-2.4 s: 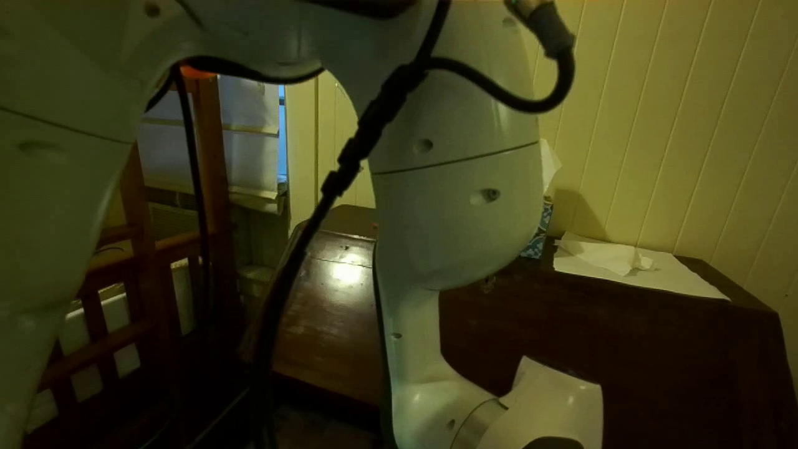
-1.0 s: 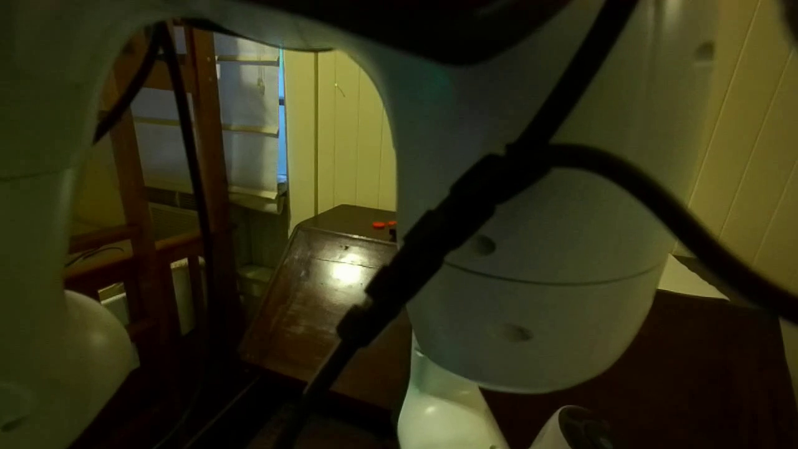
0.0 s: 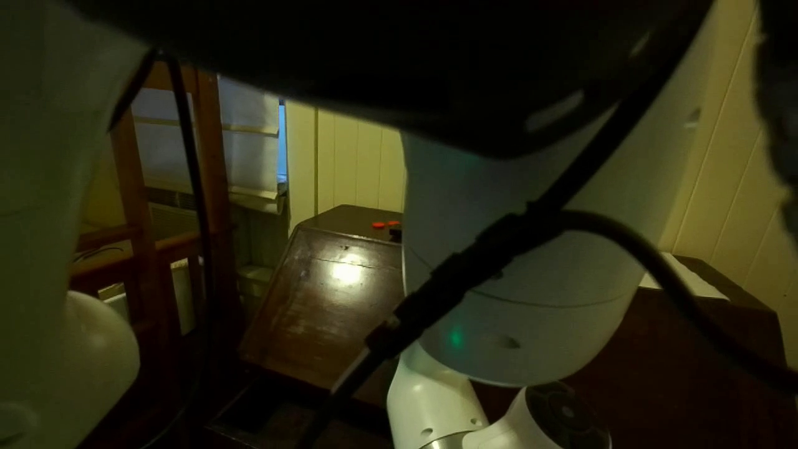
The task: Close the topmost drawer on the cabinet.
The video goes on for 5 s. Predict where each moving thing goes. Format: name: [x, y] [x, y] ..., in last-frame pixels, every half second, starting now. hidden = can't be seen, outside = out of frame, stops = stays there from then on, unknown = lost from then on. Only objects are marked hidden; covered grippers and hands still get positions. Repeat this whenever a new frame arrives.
dark wooden drawer: [382, 433] [386, 435] [393, 439] [438, 441] [484, 435] [472, 428] [467, 430] [477, 427] stops

